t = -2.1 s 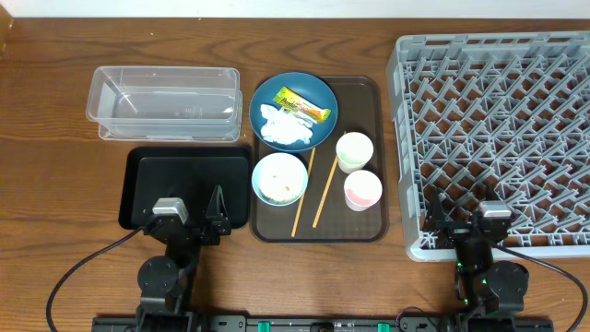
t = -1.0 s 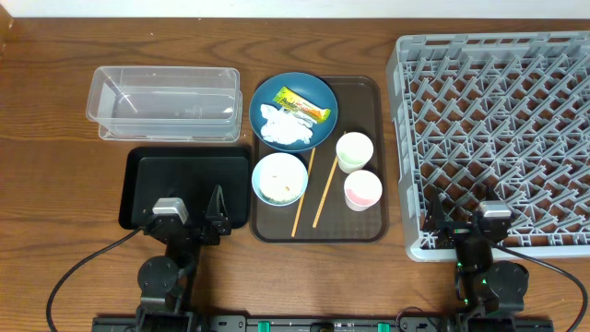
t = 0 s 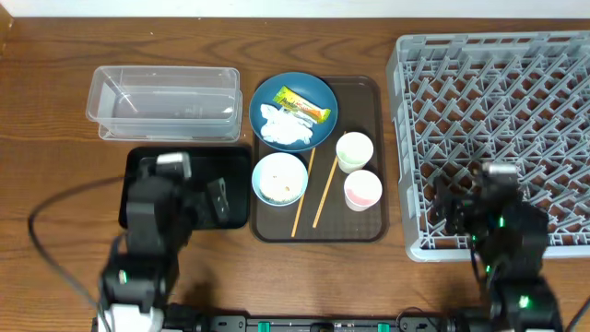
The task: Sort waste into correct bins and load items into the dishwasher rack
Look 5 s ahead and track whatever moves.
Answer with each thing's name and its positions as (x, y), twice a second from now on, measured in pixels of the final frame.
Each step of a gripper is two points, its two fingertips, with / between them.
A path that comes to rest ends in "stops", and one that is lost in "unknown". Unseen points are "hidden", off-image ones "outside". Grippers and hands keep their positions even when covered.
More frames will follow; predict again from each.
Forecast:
crumpled white napkin: (285, 125) (285, 125) (285, 125) (285, 125) (287, 129) hidden hidden hidden (197, 110) stops
yellow-green snack wrapper: (301, 104) (301, 104) (301, 104) (301, 104) (301, 104) (298, 112) (294, 119) stops
robot's left gripper: (177, 188)/(222, 181) (197, 188)/(240, 179) (227, 96)/(267, 89) (269, 114)/(307, 113) (277, 125)/(305, 125) (287, 120)/(290, 120) (210, 82)/(219, 80) (202, 87)/(229, 77) (275, 106)/(298, 93) (280, 121)/(302, 108) (273, 124)/(296, 111)
robot's right gripper: (434, 179)/(485, 179) (427, 169)/(477, 170) stops

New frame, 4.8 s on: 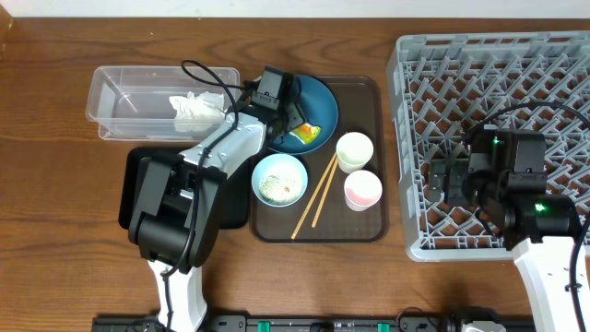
yellow-green snack wrapper: (293, 121) (297, 121) (302, 122) (302, 121) (300, 117) (296, 110) (284, 105) (237, 104) (191, 102) stops
robot's left gripper: (274, 125)/(297, 111) (276, 125)/(298, 112) (287, 119)/(288, 119) (280, 123)/(297, 114) (292, 129)/(310, 119) (303, 122)/(303, 122) (271, 97)/(272, 97) (187, 94)/(188, 94) (173, 107)/(198, 84) (250, 145)/(288, 138) (291, 174)/(318, 177)

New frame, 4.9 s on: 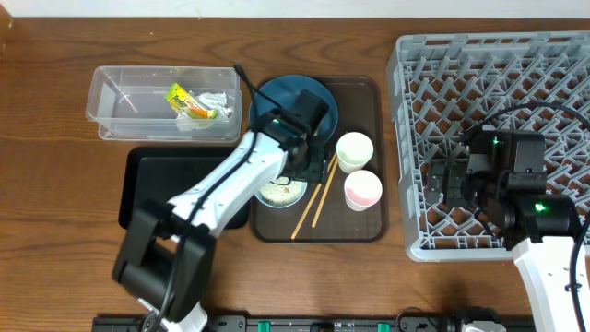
light blue bowl: (279, 181) (277, 180) (273, 179) (255, 173) (221, 169) (204, 165) (199, 161) (196, 160) (193, 158) (208, 160) (251, 171)
leftover rice: (280, 184) (278, 184) (274, 183) (256, 178) (214, 178) (197, 193) (192, 195) stops
robot's left gripper: (289, 170)/(320, 173) (298, 182)/(309, 183) (299, 183)/(300, 183) (279, 170)/(281, 170) (232, 158)/(233, 158) (202, 153)/(202, 153) (192, 148)/(192, 147) (191, 147)/(191, 146) (187, 144)/(187, 143) (198, 146)/(198, 146) (278, 169)/(280, 169)

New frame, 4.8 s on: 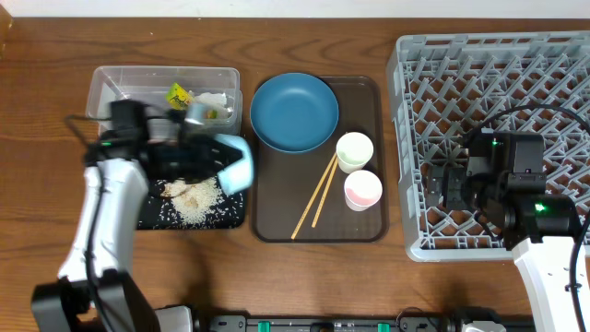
light blue bowl: (232, 164) (279, 180) (316, 193) (309, 192) (300, 191) stops
pink cup: (362, 190) (364, 190) (365, 190) (365, 190) (365, 190) (365, 190) (363, 191) (354, 197) (333, 149) (334, 132) (347, 144)
robot's left gripper: (244, 157)/(244, 156) (294, 184)/(297, 185) (290, 180)/(292, 180) (299, 186)/(301, 187) (276, 180)/(279, 181) (308, 161)/(326, 166) (339, 186)/(357, 191) (342, 195)/(343, 195) (307, 137)/(308, 137) (331, 143)/(332, 143) (337, 149)/(337, 149)
robot's right gripper: (424, 179)/(472, 179) (424, 179)/(472, 179) (424, 179)/(472, 180) (423, 179)/(472, 180) (423, 179)/(472, 180) (423, 179)/(472, 180) (423, 179)/(472, 180) (423, 180)/(472, 180) (406, 167)/(447, 163) (352, 184)/(372, 159) (340, 171)/(348, 137)

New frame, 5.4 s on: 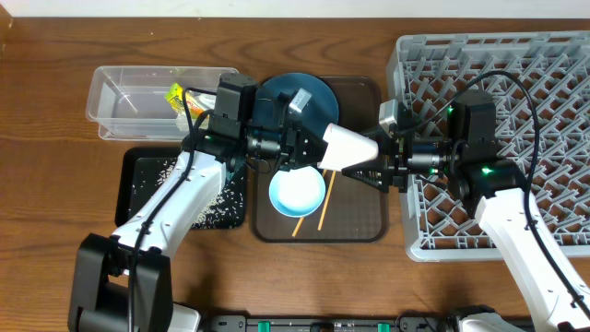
pink cup: (348, 148) (358, 152) (475, 127) (576, 180) (569, 189) (564, 196) (564, 197) (564, 198) (566, 197) stops
robot's left gripper: (338, 153)/(338, 152) (305, 158)/(318, 153) (246, 156)/(266, 153) (236, 152)/(257, 149) (235, 152)/(258, 149) (233, 150)/(261, 146) (242, 149)/(270, 147) stops
robot's right gripper: (343, 168)/(347, 144) (356, 168)/(369, 153) (481, 127)/(511, 129) (577, 168)/outside (555, 180)/outside (569, 147)/outside (561, 196)/(561, 196) (566, 202)/(566, 202) (566, 206)/(566, 206) (584, 190)/(584, 190) outside

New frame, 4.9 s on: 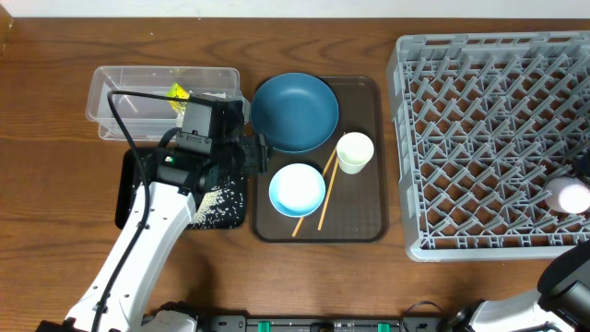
pale green cup: (354, 152) (354, 152) (354, 152) (354, 152) (354, 152) (354, 152) (354, 152) (354, 152) (354, 152) (354, 152) (347, 161)
robot's left gripper: (242, 151)/(270, 149) (242, 152)/(270, 150) (242, 152)/(270, 150) (242, 153)/(270, 150) (242, 153)/(270, 151) (241, 153)/(270, 151) (242, 153)/(270, 151) (241, 153)/(269, 151) (267, 133)/(295, 133) (320, 128)/(347, 134) (333, 158)/(338, 159)
robot's right gripper: outside outside outside outside outside (569, 202)/(575, 207) (588, 186)/outside outside (532, 132)/(554, 148) (487, 130)/(512, 139) (487, 131)/(513, 140)

